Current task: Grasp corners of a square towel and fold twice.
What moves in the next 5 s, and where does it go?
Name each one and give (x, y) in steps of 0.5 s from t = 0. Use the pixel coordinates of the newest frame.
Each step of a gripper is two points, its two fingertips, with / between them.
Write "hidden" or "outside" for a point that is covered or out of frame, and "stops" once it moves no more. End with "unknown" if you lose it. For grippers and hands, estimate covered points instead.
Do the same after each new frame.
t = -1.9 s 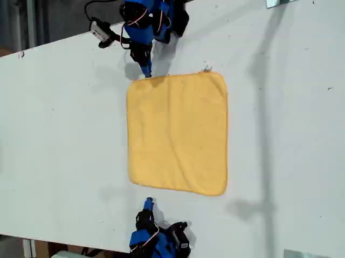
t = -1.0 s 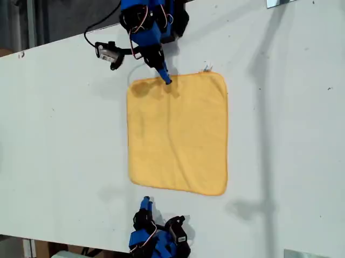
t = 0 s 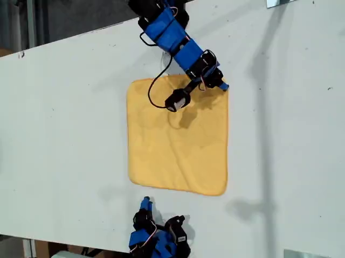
yellow towel: (178, 133) (178, 134) (178, 134) (178, 134) (178, 134) (178, 134) (176, 134) (172, 133) (164, 132) (148, 132) (130, 129)
left gripper: (147, 197)/(151, 202) (149, 195)/(152, 200) (154, 192)/(157, 196) (185, 190)/(189, 193) (205, 189)/(209, 192) (214, 187)/(217, 191) (222, 187)/(224, 190) (210, 181)/(212, 184) (184, 173)/(185, 176) (128, 184)/(129, 188) (106, 185)/(108, 188)
right gripper: (226, 89)/(219, 78) (221, 90)/(218, 85) (219, 90)/(217, 87) (219, 90)/(217, 87) (219, 90)/(217, 87) (219, 91)/(217, 87) (219, 91)/(217, 88) (208, 92)/(206, 89) (181, 99)/(182, 96) (126, 96)/(127, 92) (107, 83)/(108, 80)

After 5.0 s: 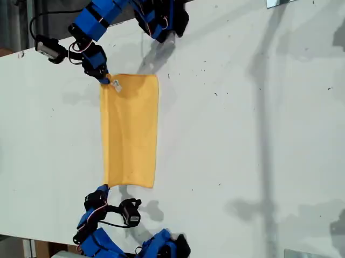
yellow towel: (130, 129) (128, 130) (131, 130) (134, 130) (139, 130) (141, 130) (143, 129) (144, 132) (144, 131) (144, 119) (143, 115)
left gripper: (106, 185)/(108, 188) (103, 181)/(105, 185) (107, 183)/(109, 186) (121, 183)/(123, 186) (140, 181)/(143, 185) (150, 181)/(153, 186) (152, 178)/(155, 187) (149, 184)/(155, 193) stops
right gripper: (107, 83)/(108, 80) (108, 87)/(109, 84) (112, 86)/(114, 82) (125, 84)/(126, 80) (142, 82)/(143, 78) (152, 85)/(152, 75) (148, 85)/(149, 67) (138, 89)/(141, 68) (143, 96)/(143, 76) (143, 81)/(141, 73) (136, 75)/(135, 71)

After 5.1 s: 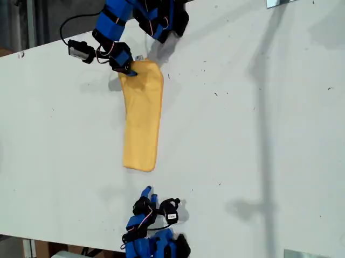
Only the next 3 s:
yellow towel: (142, 114) (140, 122) (138, 135) (139, 140) (142, 142) stops
right gripper: (135, 75)/(134, 70) (122, 94)/(122, 90) (118, 128)/(118, 123) (129, 145)/(129, 141) (137, 159)/(133, 144) (138, 151)/(133, 135) (139, 117)/(138, 103)

